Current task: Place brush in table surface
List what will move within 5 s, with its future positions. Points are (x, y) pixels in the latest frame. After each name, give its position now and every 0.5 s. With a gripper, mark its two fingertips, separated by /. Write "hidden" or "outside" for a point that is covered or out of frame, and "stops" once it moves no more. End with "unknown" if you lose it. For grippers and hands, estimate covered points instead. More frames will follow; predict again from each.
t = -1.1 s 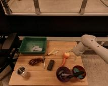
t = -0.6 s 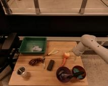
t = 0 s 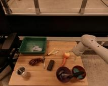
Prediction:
robot's right gripper: (74, 62)/(67, 53) (74, 62)/(67, 53) (74, 62)/(67, 53) (74, 63)/(66, 54) (75, 65)/(67, 56) (79, 67)/(72, 56) (79, 67)/(72, 56) (80, 69)/(73, 58) (82, 72)/(75, 61) (82, 75)/(75, 63) (80, 75)/(75, 66)

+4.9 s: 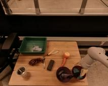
black-handled dish brush: (71, 74) (70, 74) (70, 73) (70, 71) (72, 66) (74, 59) (75, 53) (76, 48) (75, 47) (75, 47) (74, 43)
purple bowl: (64, 74) (63, 75) (62, 75) (63, 74) (64, 70) (64, 66) stops
orange carrot: (64, 62) (64, 62) (64, 62) (64, 62) (63, 62) (61, 63) stops
robot's right gripper: (81, 76)/(75, 66) (78, 72)/(77, 70) (77, 71)/(77, 70) (78, 68)/(77, 68) (78, 64)/(78, 63) (80, 58)/(79, 57) (81, 52)/(80, 51) (79, 46)/(79, 46) (79, 46)/(79, 46) (79, 46)/(79, 45) (77, 42)/(77, 42)

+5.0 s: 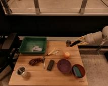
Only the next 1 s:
black-handled dish brush: (74, 43) (73, 46) (69, 46)
robot's right gripper: (77, 42)/(77, 42) (76, 45)/(76, 44) (74, 48)/(73, 42)

